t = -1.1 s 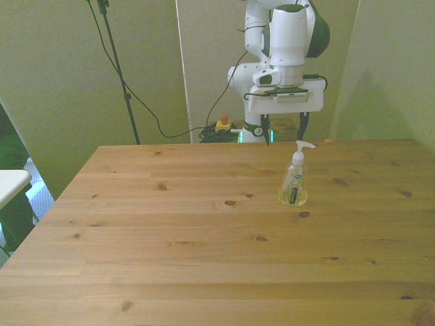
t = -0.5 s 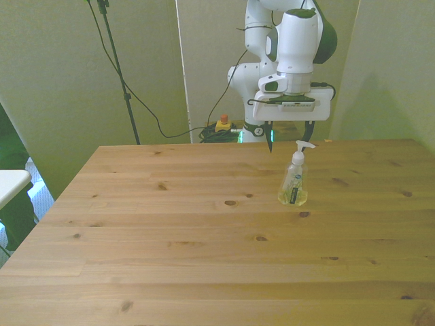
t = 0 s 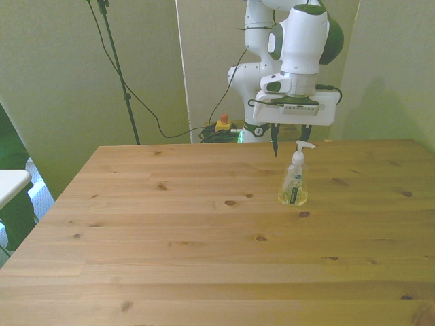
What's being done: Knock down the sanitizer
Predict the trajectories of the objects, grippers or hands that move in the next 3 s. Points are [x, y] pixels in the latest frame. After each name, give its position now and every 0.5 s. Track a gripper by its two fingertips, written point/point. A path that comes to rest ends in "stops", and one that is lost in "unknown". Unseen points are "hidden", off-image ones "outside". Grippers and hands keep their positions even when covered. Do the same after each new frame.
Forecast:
clear sanitizer pump bottle: [294, 181] [294, 181] [294, 181] [302, 229] stops
robot gripper: [276, 157]/[299, 157] [283, 166]/[292, 166] [287, 172]/[290, 172] [294, 191]/[296, 191] [291, 204]/[293, 204] [292, 190]/[298, 191] [289, 177]/[310, 180]

